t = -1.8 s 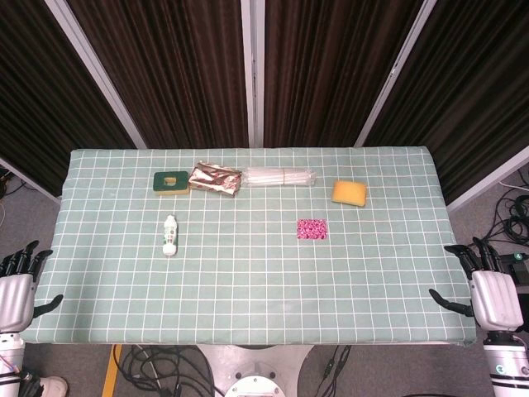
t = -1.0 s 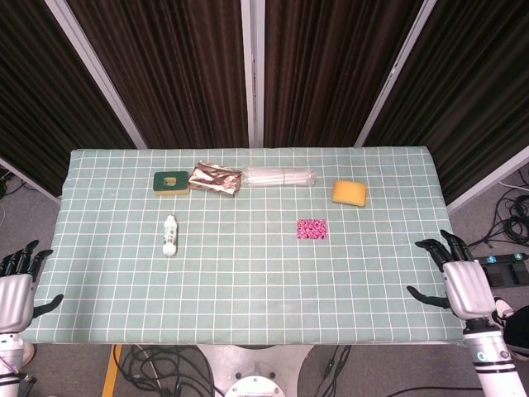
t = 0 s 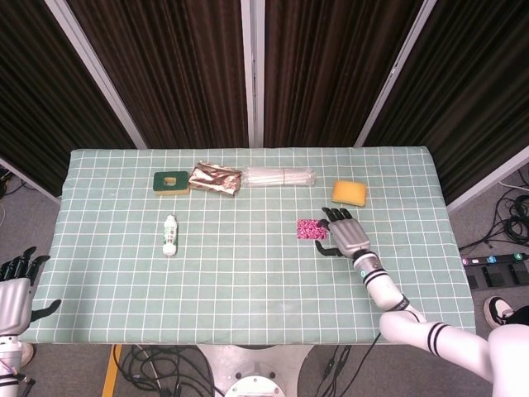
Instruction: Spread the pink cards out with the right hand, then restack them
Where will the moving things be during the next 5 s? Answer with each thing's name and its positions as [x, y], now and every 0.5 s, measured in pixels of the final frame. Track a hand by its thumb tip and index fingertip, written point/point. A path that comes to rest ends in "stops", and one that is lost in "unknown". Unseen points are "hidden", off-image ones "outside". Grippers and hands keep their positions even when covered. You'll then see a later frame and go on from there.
pink patterned card: [312, 229] [312, 229] [312, 232] [316, 247] [318, 252] [318, 252] [318, 254] [320, 259] [322, 265] [325, 272] [327, 277]
pink patterned card: [312, 229] [312, 229] [312, 231] [313, 236] [313, 238] [313, 238] [315, 244] [316, 248] stops
right robot hand: [316, 241]/[319, 224] [310, 239]/[313, 223] [306, 242]/[309, 225] [314, 258]/[315, 241] [322, 256]/[323, 238] [308, 246]/[311, 229] [309, 253]/[312, 237] [314, 262]/[316, 245] [317, 271]/[319, 254] [321, 283]/[322, 265] [324, 292]/[323, 273]

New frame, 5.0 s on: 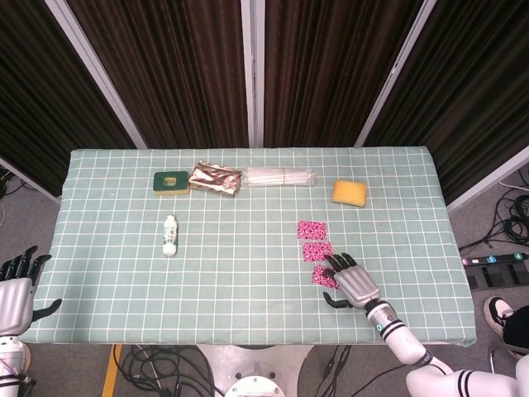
pink patterned card: [312, 230] [312, 230] [312, 230] [312, 230] [312, 230] [312, 230] [312, 229] [312, 228] [312, 228] [314, 230] [318, 239]
right robot hand: [324, 292]/[323, 273] [328, 268]/[329, 241] [340, 253]/[332, 225] [318, 241]/[312, 218] [313, 241]/[308, 218] [311, 241]/[308, 218] [312, 240]/[309, 219] [312, 239]/[308, 218] [312, 239]/[309, 218] [314, 241]/[311, 220] [318, 249]/[315, 227]

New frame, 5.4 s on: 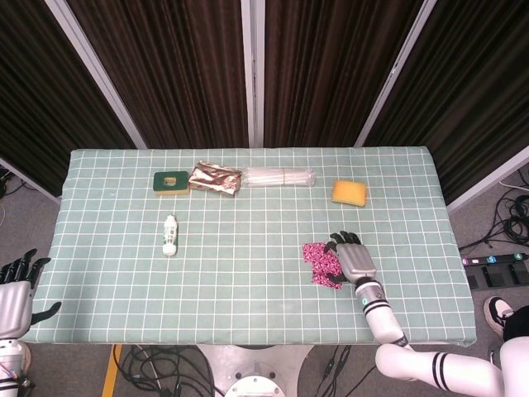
pink patterned card: [326, 263] [324, 273] stops
right robot hand: [327, 275]/[325, 251] [322, 283]/[323, 261] [323, 286]/[323, 263] [323, 287]/[323, 263] [323, 285]/[323, 260] [323, 271]/[323, 245] [316, 262]/[315, 236] [319, 263]/[317, 238] stops

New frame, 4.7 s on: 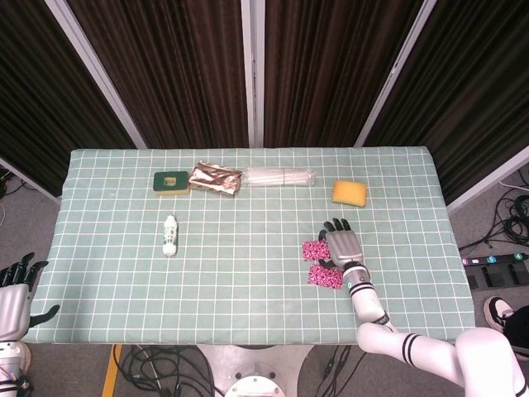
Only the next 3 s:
pink patterned card: [317, 250] [318, 251] [325, 271] stops
right robot hand: [319, 261]/[320, 240] [320, 261]/[322, 240] [327, 282]/[329, 261] [327, 286]/[329, 265] [325, 287]/[329, 265] [341, 269]/[345, 237] [389, 271]/[400, 229]

